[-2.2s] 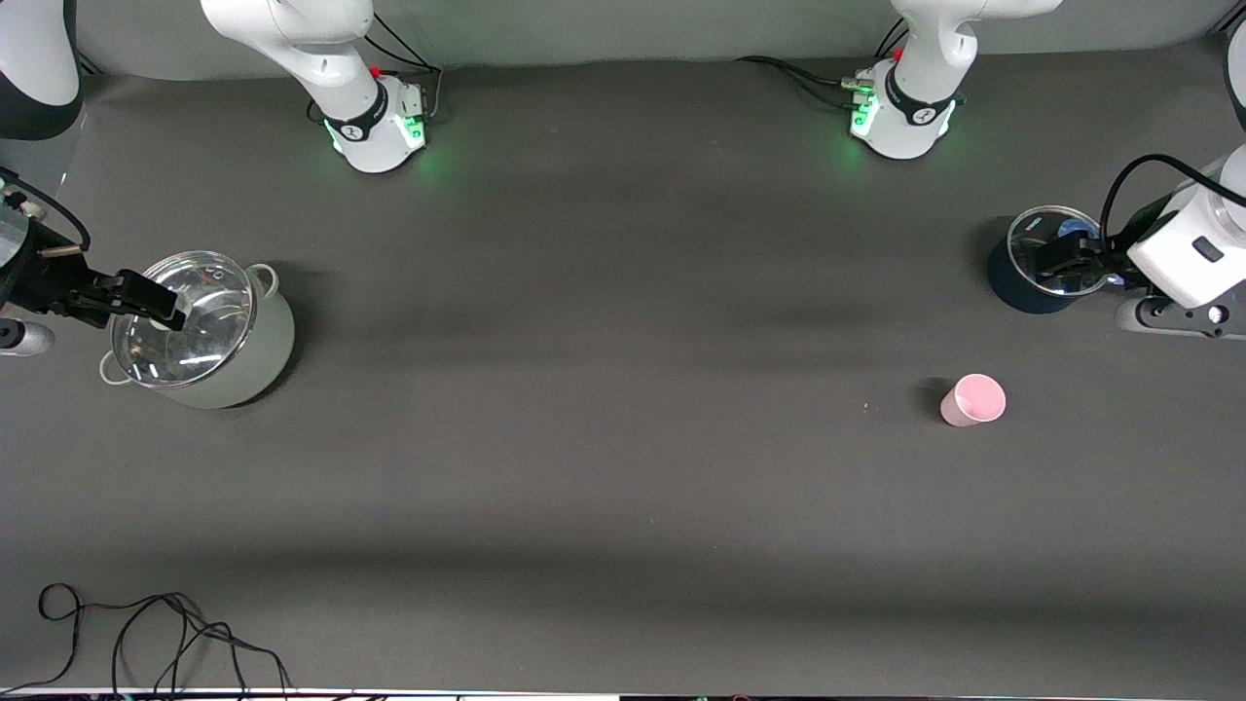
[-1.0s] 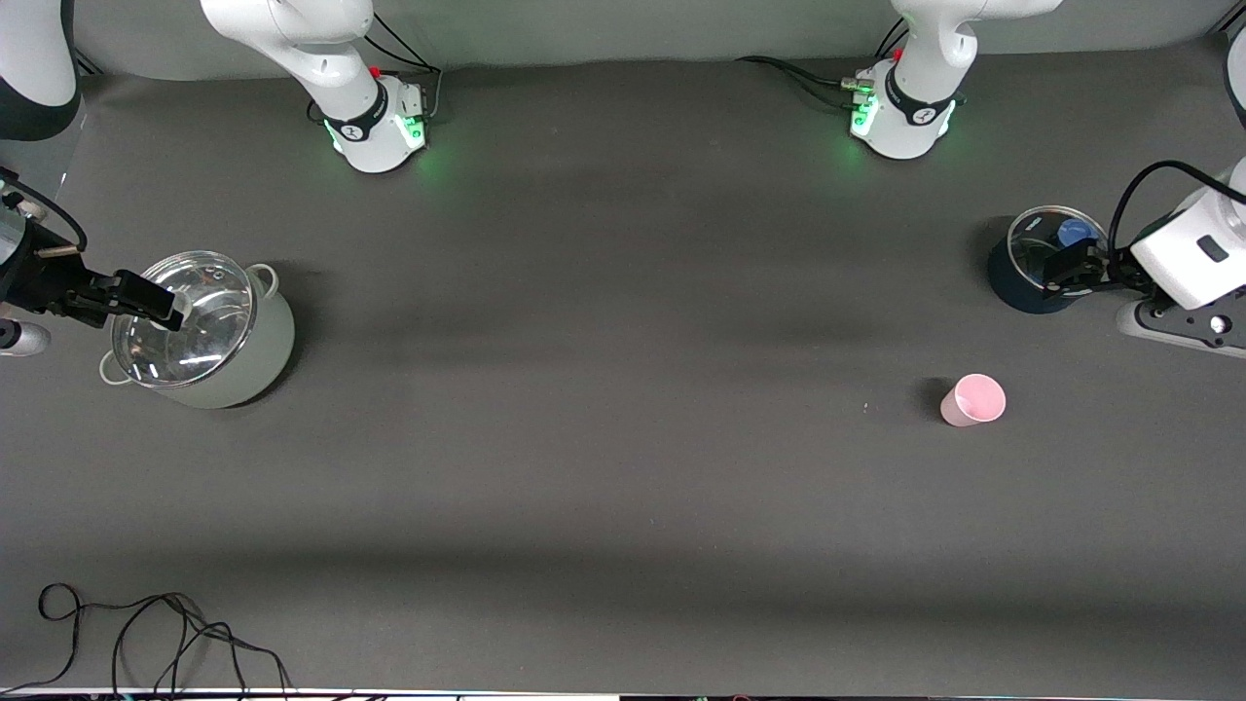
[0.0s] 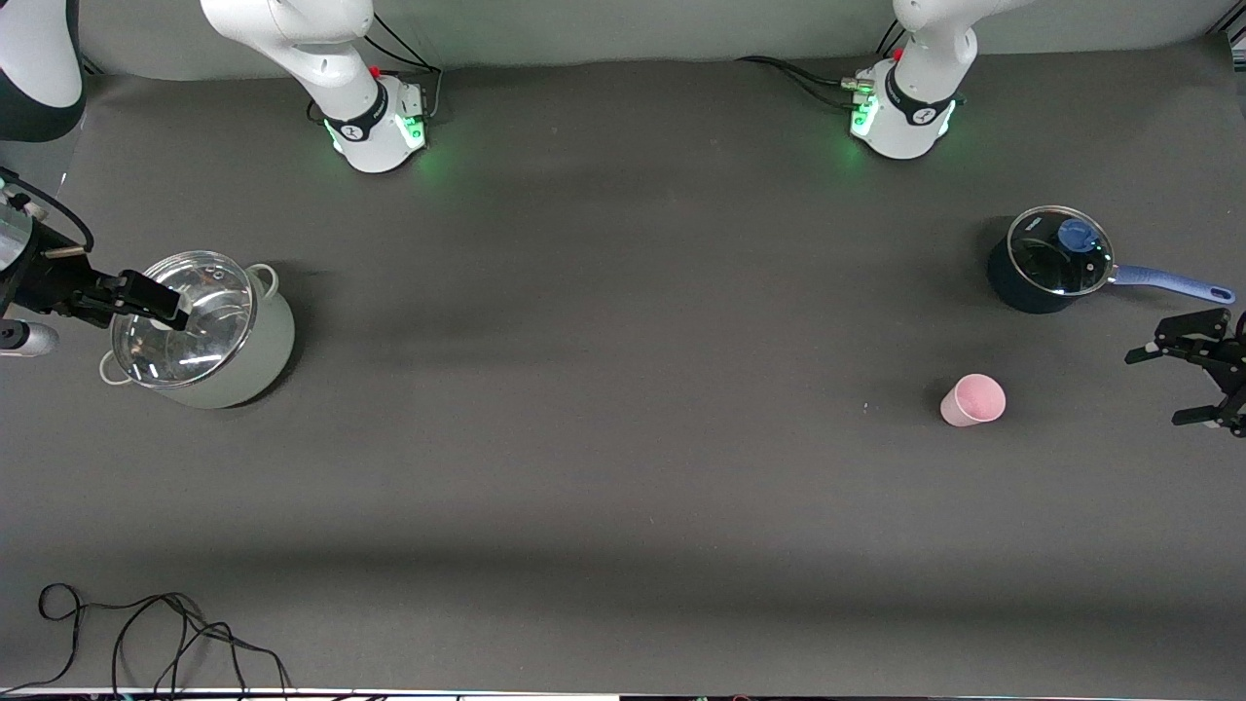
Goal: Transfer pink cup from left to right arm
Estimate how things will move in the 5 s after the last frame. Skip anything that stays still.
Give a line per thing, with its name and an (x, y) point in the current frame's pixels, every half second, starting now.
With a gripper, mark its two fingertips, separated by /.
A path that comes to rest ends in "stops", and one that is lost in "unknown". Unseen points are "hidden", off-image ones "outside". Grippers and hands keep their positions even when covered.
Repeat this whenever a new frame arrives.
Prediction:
pink cup: (973, 401) (973, 401) (973, 401) (973, 401) (973, 401) (973, 401) (974, 402) (975, 403) (971, 425) (892, 444) (764, 391)
robot's left gripper: (1128, 361)/(1172, 417) (1108, 372)/(1133, 429) (1072, 373)/(1090, 428) (1026, 375)/(1047, 426) (983, 379)/(1003, 428) (958, 381)/(978, 429) (949, 386)/(969, 431) (948, 394)/(962, 427) (947, 412)/(962, 448) (872, 426)/(888, 467) (721, 386)/(746, 428)
robot's right gripper: (113, 321)/(182, 324) (115, 321)/(185, 323) (116, 321)/(185, 323) (116, 321)/(185, 323) (116, 321)/(186, 323) (117, 321)/(186, 323) (117, 321)/(186, 323) (117, 321)/(186, 323) (117, 321)/(186, 323) (180, 305)/(235, 332) (254, 288)/(276, 343)

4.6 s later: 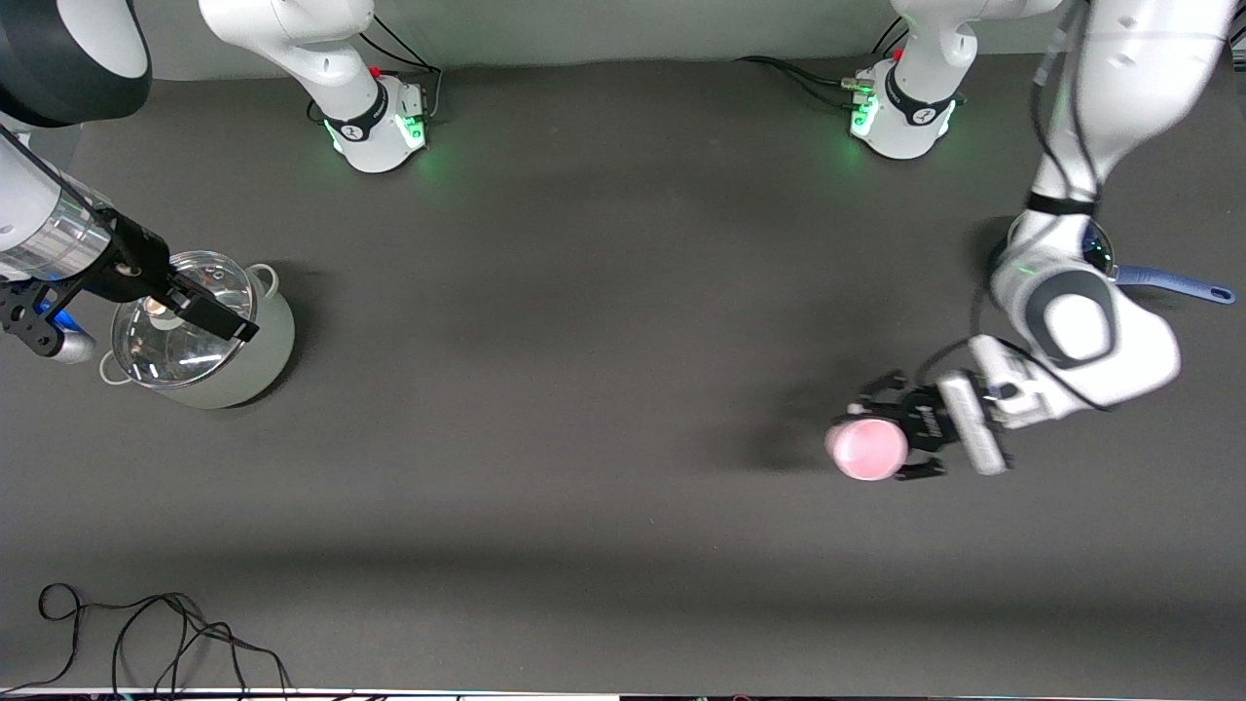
pink cup: (866, 448) (731, 372) (611, 301) (601, 275) (601, 274) (601, 275) (600, 276) (599, 276) (586, 283) (503, 315) (359, 332)
robot's left gripper: (832, 424)/(850, 465) (680, 368)/(708, 409) (592, 296)/(620, 335) (581, 271)/(610, 312) (580, 270)/(609, 310) (585, 277)/(614, 316) (585, 278)/(615, 316) (580, 272)/(609, 311) (582, 273)/(613, 314) (589, 271)/(633, 326) (667, 312)/(698, 374)
robot's right gripper: (207, 298)/(251, 334) (276, 290)/(293, 349) (339, 276)/(347, 342) (455, 243)/(476, 304) (519, 199)/(553, 256) (568, 216)/(613, 265) (561, 231)/(595, 267) (579, 252)/(581, 254) (576, 254)/(578, 256) (487, 302)/(489, 304) (326, 327)/(329, 328)

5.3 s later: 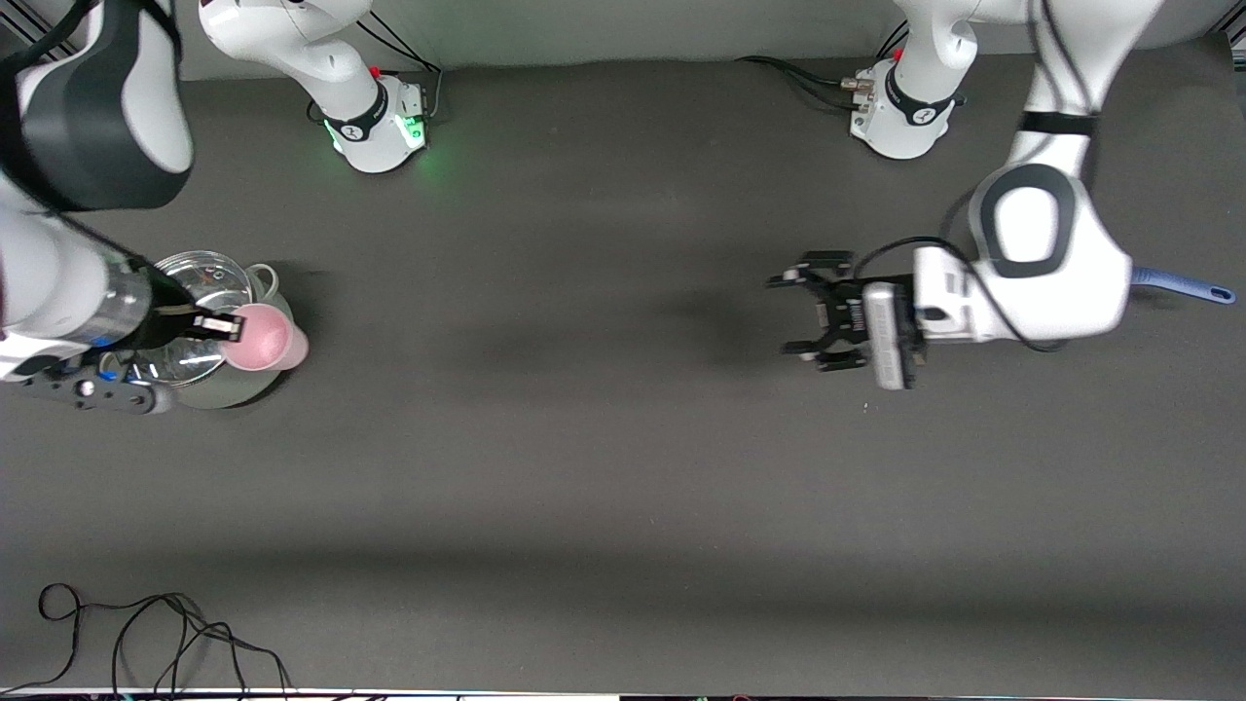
pink cup: (263, 339) (287, 356) (311, 373) (331, 388) stops
robot's left gripper: (768, 285)/(781, 345) (882, 268)/(904, 318) (969, 269)/(1019, 307) (1029, 271)/(1102, 287) (1040, 276)/(1119, 286) (1032, 284)/(1111, 286) (1039, 302)/(1119, 304) stops
robot's right gripper: (232, 333)/(235, 333) (236, 357)/(239, 358) (284, 376)/(286, 377) (310, 382)/(312, 383) (302, 384)/(319, 387) (263, 363)/(315, 370) (180, 317)/(244, 322) (115, 293)/(184, 301) stops

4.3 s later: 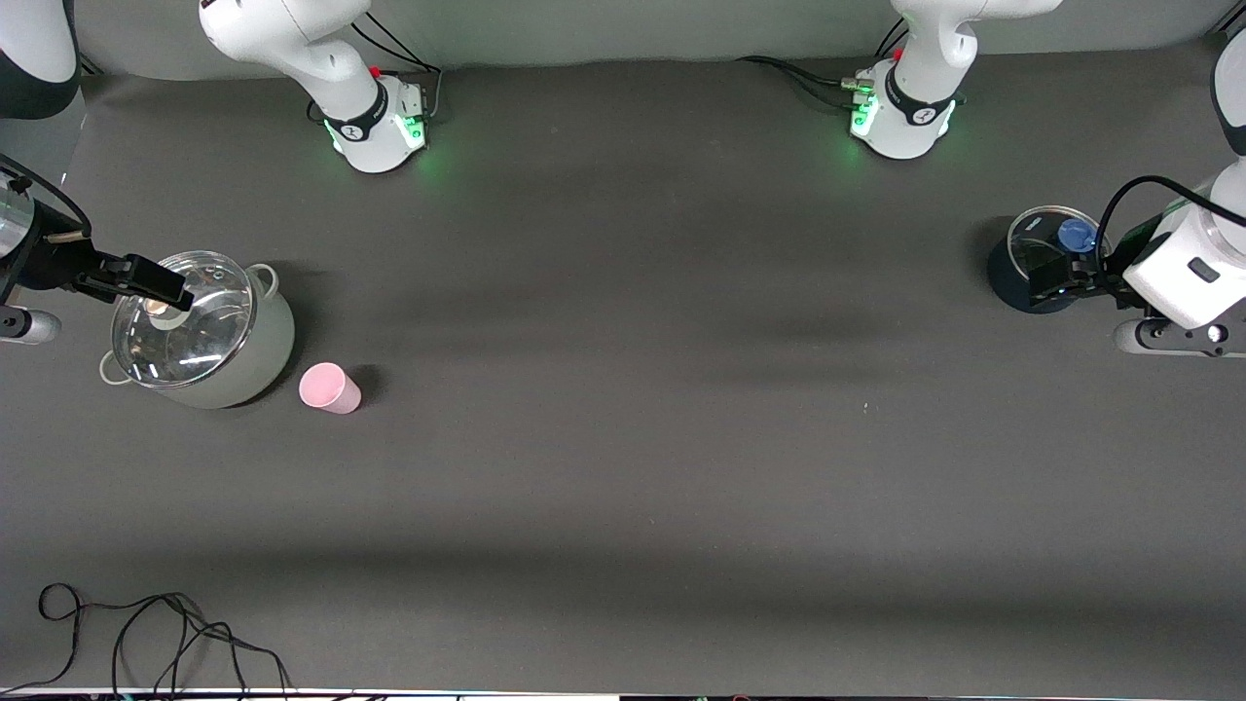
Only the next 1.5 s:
robot's right gripper: (118, 296)/(187, 303) (119, 296)/(188, 304) (123, 299)/(193, 305) (95, 324)/(170, 327)

